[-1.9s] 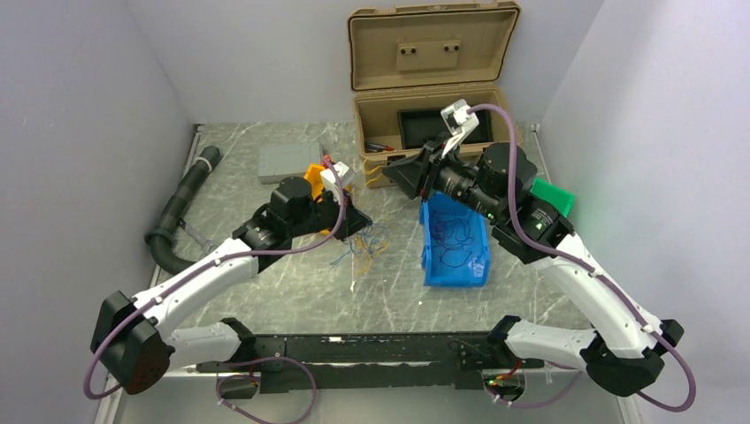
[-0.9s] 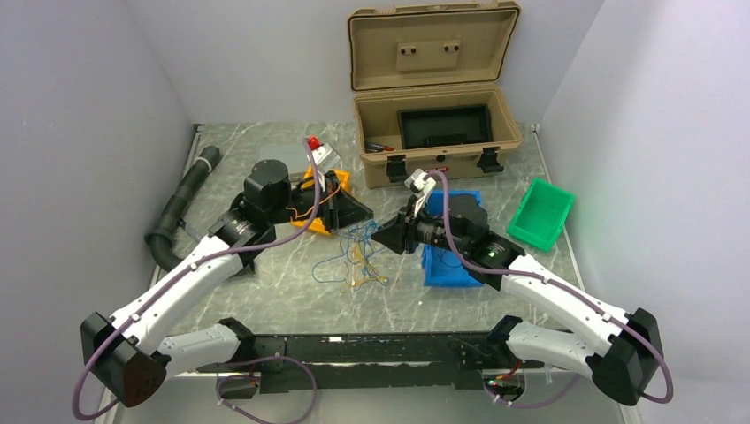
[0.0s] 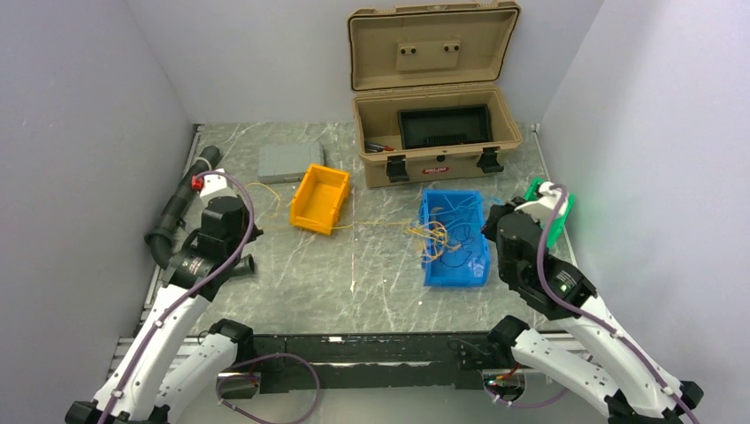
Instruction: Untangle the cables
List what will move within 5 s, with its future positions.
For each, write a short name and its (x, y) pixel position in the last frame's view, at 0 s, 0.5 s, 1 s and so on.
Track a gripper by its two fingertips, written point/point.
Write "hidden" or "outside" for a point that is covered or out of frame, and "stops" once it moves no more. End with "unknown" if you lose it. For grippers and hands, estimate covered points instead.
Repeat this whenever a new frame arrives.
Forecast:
thin yellow cable: (352, 220) (366, 228) (362, 232) (344, 247) (326, 261) (308, 263) (290, 264) (299, 251) (310, 256) (316, 259) (299, 246)
thin yellow cable: (430, 238) (431, 239) (375, 232) (369, 225) (362, 219) (320, 224) (286, 229) (305, 225) (318, 233) (328, 237) (313, 220)
thin blue cable: (451, 224) (442, 218) (381, 198) (384, 191) (390, 185) (409, 206) (420, 217) (366, 239) (364, 264) (364, 271) (366, 273)
thin blue cable: (439, 232) (437, 227) (376, 213) (373, 208) (368, 204) (312, 216) (273, 223) (303, 225) (320, 235) (328, 236) (320, 232)
robot's left gripper: (249, 218)/(249, 218) (269, 215)/(283, 214) (325, 221)/(346, 241) (350, 210)/(367, 230) (342, 216)/(342, 216) (271, 221)/(271, 221) (243, 222)/(243, 222) (284, 214)/(284, 214) (303, 217)/(303, 217) (316, 220)/(316, 220) (302, 207)/(302, 207)
robot's right gripper: (495, 206)/(496, 206) (450, 195)/(451, 195) (390, 183)/(390, 183) (377, 184)/(377, 184) (417, 172)/(417, 171) (503, 201)/(503, 201) (510, 198)/(511, 198) (396, 211)/(396, 211) (373, 241)/(388, 225) (355, 263)/(363, 238) (344, 289)/(353, 264)

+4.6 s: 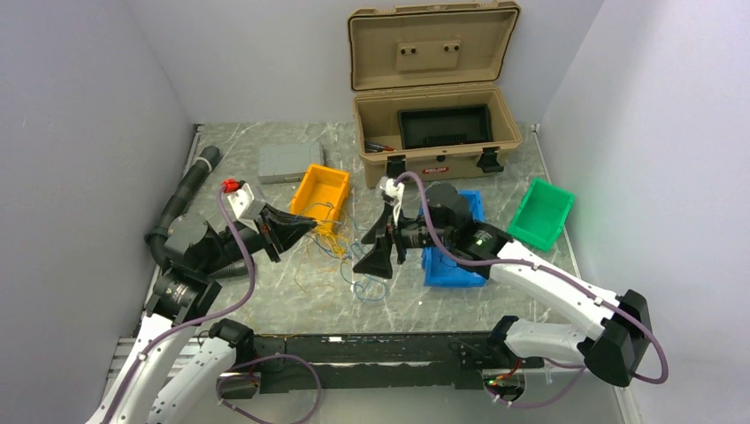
thin yellow cable: (316, 259) (296, 243) (257, 238) (251, 240) (252, 248) (253, 253) (256, 258) (257, 263) (259, 264) (267, 265) (277, 261)
thin yellow cable: (329, 238) (310, 217) (247, 202) (236, 205) (238, 215) (241, 222) (245, 226) (247, 232) (251, 234) (264, 234) (284, 227)
thin blue cable: (364, 272) (367, 274) (369, 280) (370, 282) (358, 243) (334, 194) (305, 176) (321, 203) (323, 201) stops
thin blue cable: (329, 235) (318, 231) (279, 226) (272, 227) (274, 232) (275, 235) (277, 239) (278, 243) (281, 244) (290, 247) (298, 244)
robot's left gripper: (316, 220)/(316, 220) (293, 200)/(293, 200) (217, 183)/(217, 183) (214, 190)/(214, 190) (213, 196)/(213, 196) (219, 204)/(219, 204) (225, 210)/(225, 210) (226, 216)/(226, 216) (229, 216)/(229, 216) (249, 217)/(249, 217) (268, 209)/(268, 209)
robot's right gripper: (353, 268)/(361, 242) (343, 284)/(354, 262) (353, 261)/(381, 245) (358, 269)/(385, 256) (360, 240)/(361, 240) (326, 164)/(326, 164) (299, 166)/(299, 166) (312, 196)/(313, 196) (315, 194)/(327, 190) (307, 209)/(320, 194) (318, 262)/(322, 240)

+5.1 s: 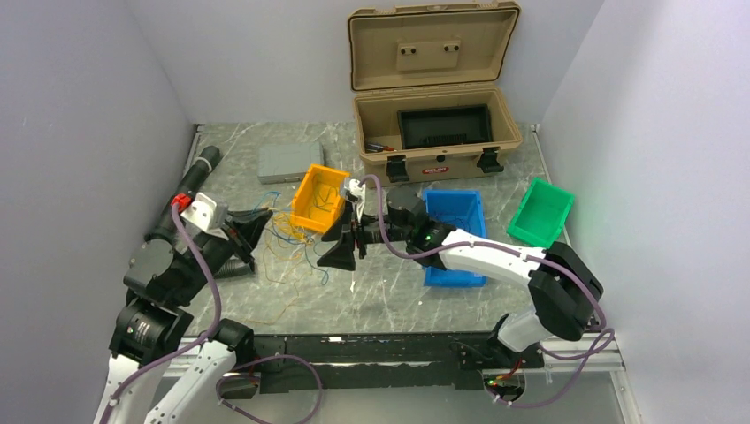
thin yellow cable: (279, 260) (289, 258) (324, 257) (337, 259) (341, 260) (341, 260) (341, 260) (331, 253) (297, 235) (279, 223) (281, 194)
thin yellow cable: (287, 226) (298, 223) (347, 218) (372, 221) (381, 221) (382, 221) (383, 217) (397, 217) (430, 233) (434, 240) (389, 254)
thin blue cable: (299, 244) (305, 235) (348, 238) (369, 240) (376, 240) (376, 239) (379, 238) (391, 240) (409, 247) (412, 252) (388, 260)
robot's left gripper: (270, 208)/(270, 208) (277, 203)/(277, 203) (284, 198)/(308, 205) (292, 202)/(320, 212) (299, 212)/(326, 218) (324, 231)/(345, 232) (350, 226)/(367, 232) (366, 219)/(366, 219) (275, 186)/(275, 186) (267, 189)/(267, 189) (272, 155)/(272, 155)
robot's right gripper: (317, 263)/(321, 241) (309, 255)/(310, 254) (349, 221)/(350, 221) (377, 216)/(377, 216) (380, 214)/(381, 214) (384, 213)/(384, 213) (382, 211)/(383, 210) (396, 206)/(397, 206) (478, 228)/(478, 228) (449, 224)/(450, 224) (378, 224)/(405, 213)

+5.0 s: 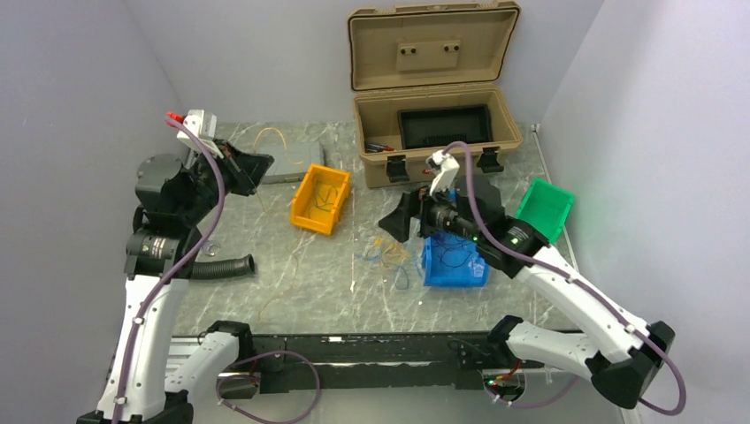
thin yellow cable: (280, 196) (300, 172) (301, 164) (303, 166) (314, 176) (334, 194) (367, 214) (437, 222) (501, 227) (523, 221) (541, 217)
robot's left gripper: (271, 156)/(271, 156) (297, 141)/(297, 141) (300, 135)/(300, 135) (304, 138)/(304, 138) (301, 140)/(301, 140) (324, 203)/(324, 203) (319, 221)/(338, 219) (301, 216)/(325, 218) (304, 222)/(327, 227) stops
robot's right gripper: (380, 222)/(407, 211) (338, 272)/(348, 242) (316, 253)/(324, 236) (306, 250)/(318, 223) (306, 230)/(307, 230) (351, 208)/(351, 207) (384, 143)/(384, 143) (476, 134)/(476, 134) (544, 167)/(544, 167) (571, 182)/(571, 183) (599, 194)/(599, 195)

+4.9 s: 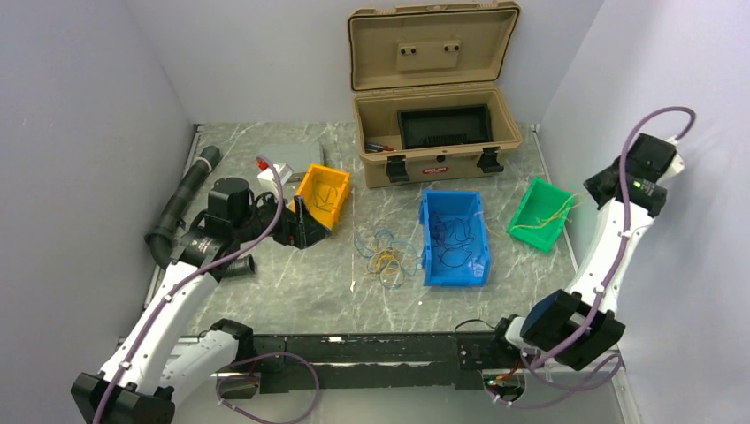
green plastic bin: (541, 213) (541, 213) (541, 213) (541, 213) (541, 213) (536, 212) (521, 210) stops
thin yellow cable: (540, 218) (543, 211) (546, 205) (539, 206) (539, 213) (532, 214) (517, 211) (512, 209) (516, 205) (519, 210) (520, 213)
robot's left gripper: (308, 223)/(330, 231) (311, 224)/(332, 233) (322, 222)/(343, 231) (329, 220)/(352, 229) (336, 221)/(360, 231) (334, 220)/(359, 230) (334, 220)/(358, 230) (327, 225)/(352, 236) stops
robot's right gripper: (593, 190)/(593, 191) (617, 202)/(618, 202) (601, 168)/(601, 168) (581, 178)/(581, 178) (566, 204)/(566, 204) (539, 213)/(539, 213) (507, 216)/(507, 216) (525, 213)/(526, 213) (552, 191)/(553, 192) (532, 203)/(536, 206) (531, 179)/(550, 192)

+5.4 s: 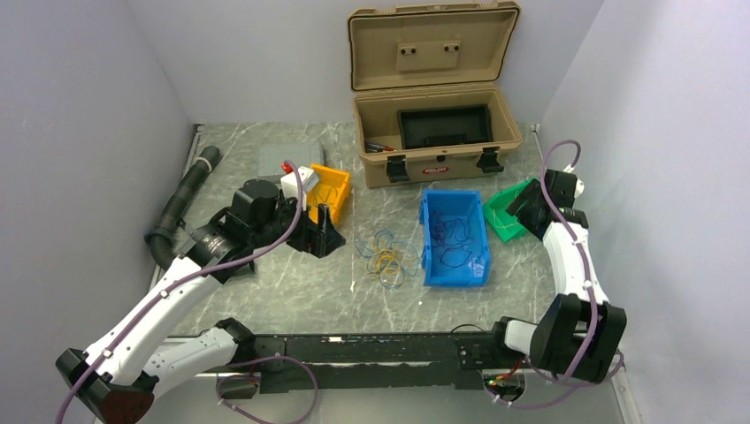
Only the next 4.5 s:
thin yellow cable: (519, 212) (518, 211) (518, 211) (520, 213) (523, 211) (526, 208) (531, 203) stops
robot's left gripper: (318, 227)/(344, 240) (317, 228)/(343, 241) (316, 227)/(342, 241) (315, 228)/(342, 241) (314, 231)/(340, 243) (317, 231)/(345, 243) (331, 243)/(357, 253) (353, 256)/(371, 263) (368, 259)/(368, 259) (362, 253)/(369, 258)
robot's right gripper: (512, 212)/(531, 228) (505, 217)/(515, 230) (510, 222)/(510, 222) (513, 220)/(513, 221) (514, 207)/(522, 217) (507, 178)/(531, 197) (416, 209)/(441, 209) (389, 242)/(409, 237) stops

